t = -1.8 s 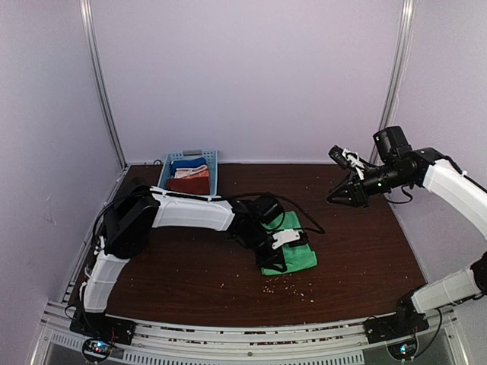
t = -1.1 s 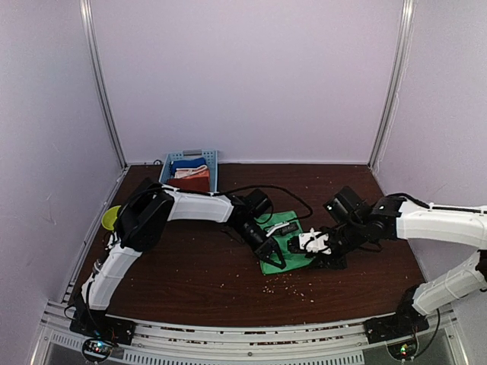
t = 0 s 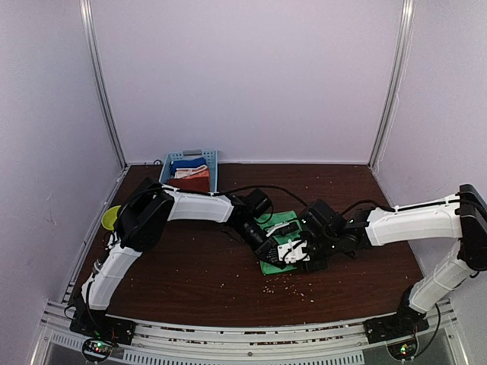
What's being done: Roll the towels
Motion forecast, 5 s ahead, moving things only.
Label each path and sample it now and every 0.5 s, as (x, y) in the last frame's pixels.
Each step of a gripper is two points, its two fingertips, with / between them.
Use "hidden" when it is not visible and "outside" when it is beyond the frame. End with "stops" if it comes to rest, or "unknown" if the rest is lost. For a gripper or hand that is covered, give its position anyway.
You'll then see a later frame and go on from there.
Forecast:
green towel: (283, 243) (283, 243) (286, 255) (287, 249) (287, 249) (287, 249) (289, 252) (291, 253) (290, 253) (289, 251) (292, 257)
robot's left gripper: (283, 267)/(283, 268) (281, 267)/(283, 268) (238, 243)/(244, 252) (256, 243)/(260, 261) (285, 265)/(283, 281) (283, 268)/(283, 273) (286, 274)/(286, 277) (288, 271)/(289, 272) (288, 270)/(288, 271) (285, 269)/(288, 270) (233, 206)/(252, 227)
robot's right gripper: (294, 267)/(293, 253) (293, 268)/(293, 266) (295, 281)/(295, 279) (295, 272)/(295, 271) (295, 273)/(295, 273) (297, 270)/(297, 269) (325, 205)/(327, 197) (325, 256)/(320, 240) (304, 280)/(302, 258) (298, 272)/(297, 265) (301, 280)/(300, 276)

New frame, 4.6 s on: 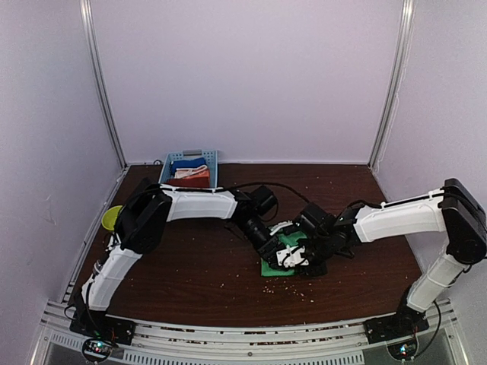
green towel: (288, 251) (293, 259) (294, 258) (294, 259) (294, 258) (296, 261) (295, 261) stops
robot's left gripper: (281, 264)/(287, 269) (216, 179)/(240, 200) (286, 230)/(290, 258) (296, 264)/(294, 279) (295, 269)/(294, 273) (297, 270)/(297, 273) (294, 266)/(295, 267) (293, 267)/(294, 267) (290, 265)/(293, 267) (244, 216)/(255, 228) (278, 242)/(280, 266)
robot's right gripper: (296, 274)/(295, 268) (303, 278)/(302, 276) (303, 275)/(303, 274) (303, 275)/(303, 275) (306, 267)/(304, 264) (330, 184)/(331, 170) (319, 264)/(315, 249) (305, 272)/(303, 256) (301, 272)/(300, 265) (305, 268)/(304, 264) (305, 262)/(305, 261)

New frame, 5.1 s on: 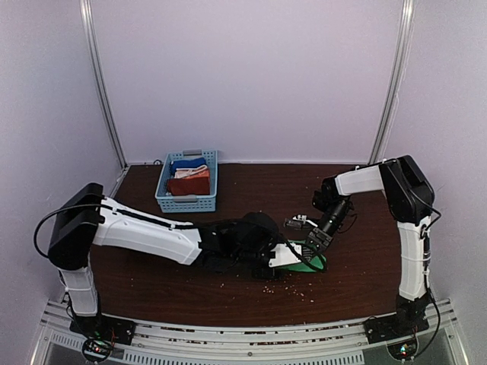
green towel: (296, 257) (297, 258) (299, 263) (303, 265) (303, 263) (303, 263) (302, 263) (301, 262) (299, 262) (290, 258) (288, 258)
robot's left gripper: (285, 245)/(286, 268) (292, 255)/(290, 269) (292, 261)/(292, 268) (299, 268)/(300, 272) (297, 265)/(298, 267) (296, 265)/(297, 266) (295, 265)/(296, 266) (294, 263)/(295, 264) (292, 263)/(293, 264) (238, 219)/(248, 230) (283, 239)/(285, 267)
robot's right gripper: (305, 262)/(305, 261) (304, 262)/(305, 262) (307, 239)/(308, 234) (329, 187)/(327, 174) (327, 270)/(323, 257) (320, 271)/(318, 256) (312, 271)/(310, 255) (311, 264)/(308, 246) (304, 271)/(302, 257) (295, 260)/(294, 252) (294, 258)/(293, 255)

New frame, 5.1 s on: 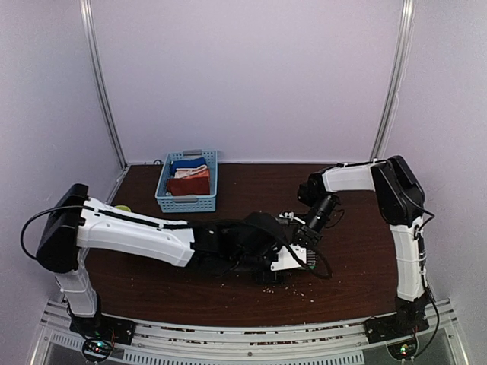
green towel: (288, 259) (290, 265) (292, 268) (295, 270) (299, 271) (303, 268) (301, 242) (253, 209) (196, 173) (189, 181) (188, 189)
robot's left gripper: (287, 245)/(287, 272) (288, 250)/(285, 275) (293, 257)/(288, 281) (293, 260)/(288, 281) (297, 264)/(295, 277) (301, 263)/(299, 275) (294, 237)/(293, 250) (241, 202)/(242, 214) (184, 163)/(186, 174) (185, 176)/(186, 185) (186, 183)/(187, 192)
robot's right gripper: (293, 260)/(293, 258) (296, 267)/(296, 266) (298, 269)/(298, 270) (298, 270)/(299, 271) (305, 259)/(305, 257) (324, 210)/(331, 203) (335, 212)/(346, 206) (334, 211)/(345, 205) (332, 216)/(342, 211) stops

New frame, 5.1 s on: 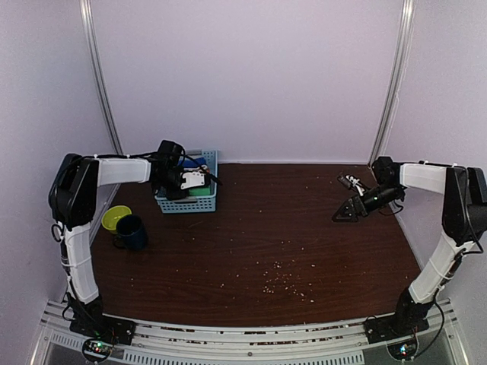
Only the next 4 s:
green towel: (188, 190) (189, 190) (190, 190) (190, 193) (190, 197) stops
light blue plastic basket: (187, 182) (187, 183) (188, 182) (187, 186) (186, 191) stops
robot's left gripper: (186, 185)/(187, 193) (188, 186)/(188, 194) (190, 182)/(190, 195) (190, 182)/(191, 199) (190, 187)/(190, 208) (192, 184)/(192, 206) (189, 193)/(191, 212) (194, 183)/(196, 205) (183, 164)/(195, 188)
robot's right gripper: (333, 219)/(342, 214) (333, 221)/(342, 217) (334, 223)/(342, 219) (334, 225)/(342, 221) (333, 227)/(341, 224) (334, 229)/(338, 227) (334, 229)/(338, 227) (336, 228)/(337, 225) (341, 197)/(355, 188)

